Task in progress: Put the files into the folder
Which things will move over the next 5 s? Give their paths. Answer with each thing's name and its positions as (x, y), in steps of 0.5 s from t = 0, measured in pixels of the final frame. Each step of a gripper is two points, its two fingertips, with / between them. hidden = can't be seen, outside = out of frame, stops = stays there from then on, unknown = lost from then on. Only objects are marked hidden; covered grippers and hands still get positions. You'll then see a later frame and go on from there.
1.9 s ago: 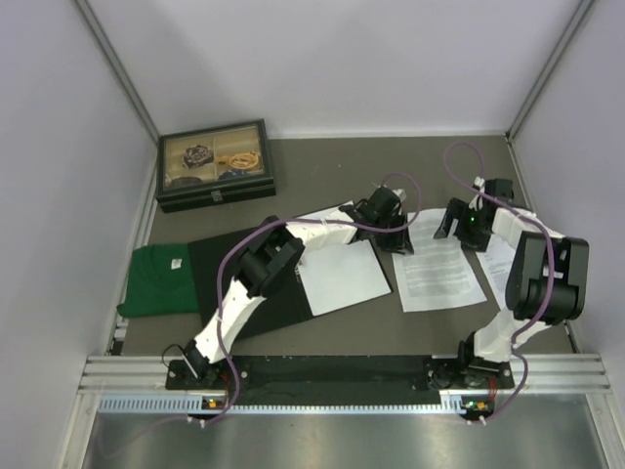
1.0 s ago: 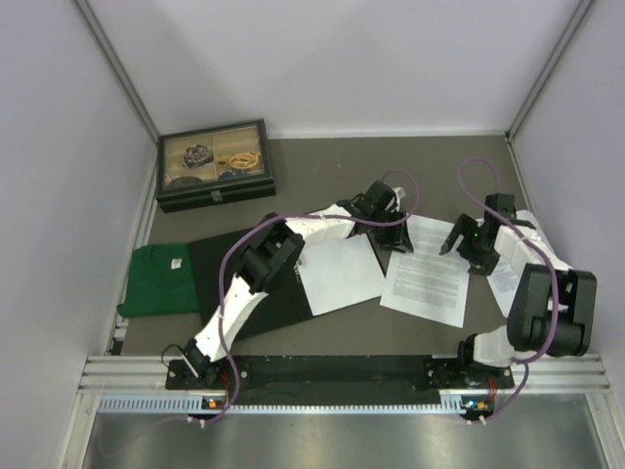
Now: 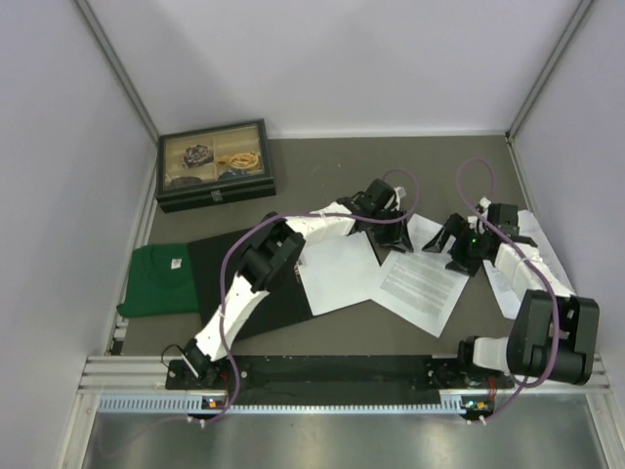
white sheet with dense text: (424, 275) (424, 275) (420, 270) (415, 261) (408, 259) (409, 263) (419, 264) (393, 223) (328, 205) (344, 236) (340, 239)
robot's left gripper: (403, 250)/(410, 249) (403, 250)/(410, 249) (403, 250)/(410, 249) (403, 250)/(410, 249) (403, 250)/(410, 249) (403, 250)/(410, 249) (402, 249)/(412, 247) (344, 227)/(362, 226) (262, 261)/(284, 258) (260, 268)/(282, 264) (261, 267)/(282, 262)
robot's right gripper: (425, 249)/(446, 266) (442, 266)/(467, 286) (436, 253)/(458, 272) (418, 251)/(437, 269) (412, 237)/(426, 253) (417, 245)/(433, 259) (443, 263)/(444, 263) (431, 204)/(431, 204) (328, 211)/(328, 211) (353, 230)/(353, 230) (351, 231)/(351, 231)

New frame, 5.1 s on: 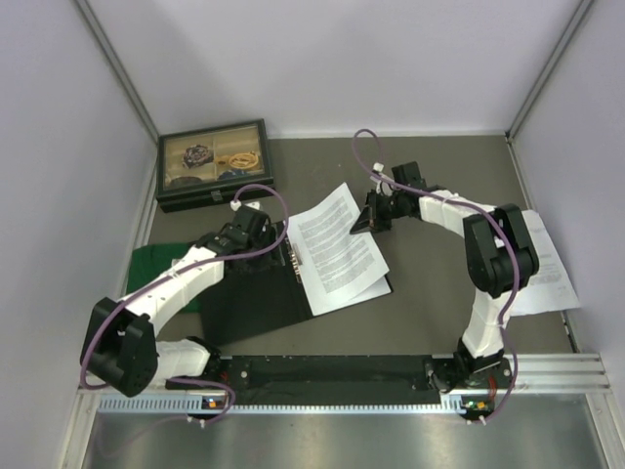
white sheet with dense text: (339, 240) (337, 243) (332, 249) (339, 257) stops
white printed form sheet: (522, 262) (522, 262) (522, 262) (522, 262) (522, 262) (522, 262) (522, 262) (522, 262) (521, 262) (488, 253) (428, 244)
robot's left gripper: (262, 266)/(283, 262) (263, 265)/(284, 260) (264, 265)/(285, 260) (276, 262)/(299, 257) (349, 262)/(371, 265) (352, 262)/(373, 266) (349, 262)/(371, 267) (345, 266)/(366, 271) (345, 264)/(366, 269) (354, 267)/(375, 272) (373, 248)/(394, 252)
robot's right gripper: (350, 232)/(350, 232) (348, 236)/(348, 236) (343, 240)/(343, 240) (359, 232)/(384, 239) (466, 227)/(494, 237) (468, 248)/(492, 250) (473, 248)/(476, 248) (457, 238)/(461, 239) (510, 227)/(530, 245) (470, 236)/(487, 250) (419, 209)/(441, 226)

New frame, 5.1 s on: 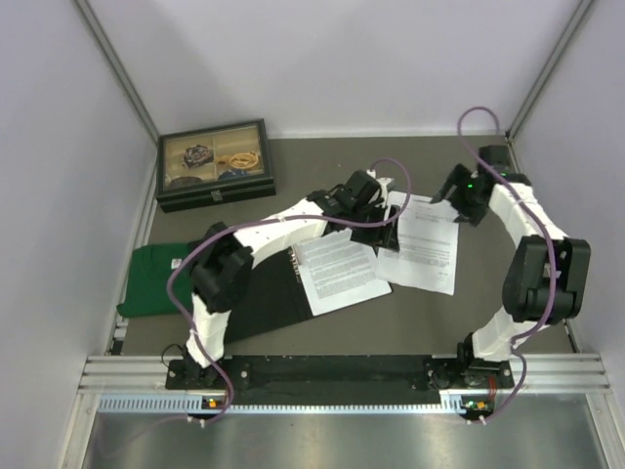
white printed form sheet: (419, 242) (418, 242) (415, 242) (405, 241) (413, 245) (417, 246) (414, 244) (413, 245) (419, 241) (422, 215) (364, 225)
robot's left gripper: (378, 245)/(398, 249) (387, 228)/(403, 229) (385, 228)/(400, 227) (385, 228)/(400, 226) (385, 228)/(400, 226) (388, 229)/(402, 226) (390, 229)/(405, 226) (390, 229)/(405, 226) (389, 228)/(407, 225) (357, 198)/(380, 197) (242, 211)/(269, 204)
robot's right gripper: (432, 204)/(454, 221) (448, 221)/(470, 235) (426, 216)/(446, 230) (413, 225)/(428, 242) (431, 228)/(451, 245) (443, 226)/(466, 241) (429, 219)/(447, 234) (441, 229)/(452, 237) (457, 232)/(457, 232) (441, 178)/(441, 178) (348, 199)/(348, 199)

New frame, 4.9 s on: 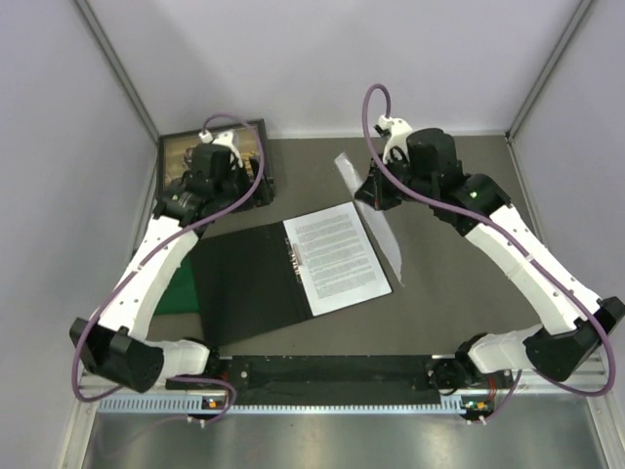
white printed form sheet: (372, 216) (341, 250) (344, 259) (339, 255) stops
robot's left gripper: (247, 200)/(275, 194) (251, 220)/(277, 213) (256, 227)/(282, 221) (258, 231)/(284, 225) (261, 233)/(286, 227) (262, 234)/(287, 229) (263, 236)/(288, 230) (266, 238)/(289, 233) (282, 237)/(294, 232) (284, 239)/(298, 233) (289, 240)/(302, 233)
robot's right gripper: (357, 193)/(357, 193) (367, 212)/(367, 212) (363, 223)/(363, 223) (356, 217)/(356, 217) (353, 216)/(353, 216) (351, 220)/(351, 220) (348, 220)/(349, 220) (359, 216)/(380, 216) (328, 257)/(328, 257) (323, 259)/(323, 259) (322, 260)/(322, 260)

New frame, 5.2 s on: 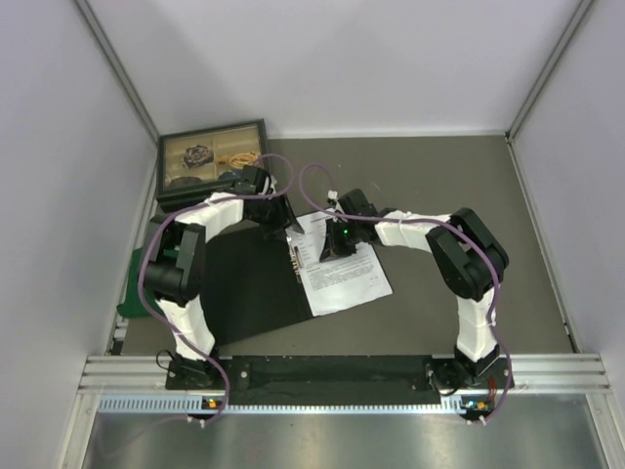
robot's left gripper: (290, 238)/(303, 231) (296, 248)/(309, 238) (288, 216)/(301, 207) (274, 237)/(285, 231) (271, 243)/(281, 238) (270, 243)/(281, 237) (270, 244)/(280, 239) (284, 252)/(288, 251) stops
robot's right gripper: (321, 260)/(321, 260) (317, 259)/(317, 259) (303, 235)/(314, 243) (292, 248)/(297, 254) (287, 257)/(293, 263) (287, 258)/(292, 263) (288, 263)/(288, 263) (287, 261)/(287, 261) (288, 262)/(288, 262) (291, 267)/(291, 267) (296, 271)/(296, 271)

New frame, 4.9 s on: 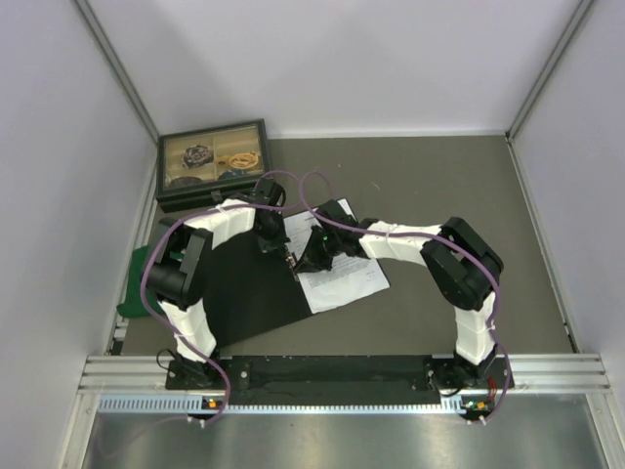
white printed form sheet: (334, 256) (334, 256) (333, 257) (331, 256) (331, 256) (336, 257) (345, 259) (365, 257) (380, 252) stops
black clip folder: (286, 271) (286, 270) (284, 269) (281, 267) (281, 266) (286, 265) (295, 265) (316, 263) (333, 258) stops
robot's left gripper: (286, 255)/(286, 255) (286, 255)/(286, 255) (286, 253)/(286, 253) (270, 255)/(286, 250) (278, 268)/(278, 268) (290, 267)/(290, 267) (300, 267)/(300, 267) (317, 264)/(317, 264) (326, 256)/(333, 254) (258, 256)/(283, 245) (251, 259)/(275, 247)
robot's right gripper: (296, 270)/(296, 270) (298, 275)/(298, 275) (296, 279)/(296, 279) (294, 277)/(294, 277) (294, 277)/(294, 277) (295, 276)/(295, 276) (300, 272)/(306, 276) (315, 265)/(331, 273) (337, 257)/(359, 261) (332, 274)/(355, 268) (328, 251)/(336, 249)

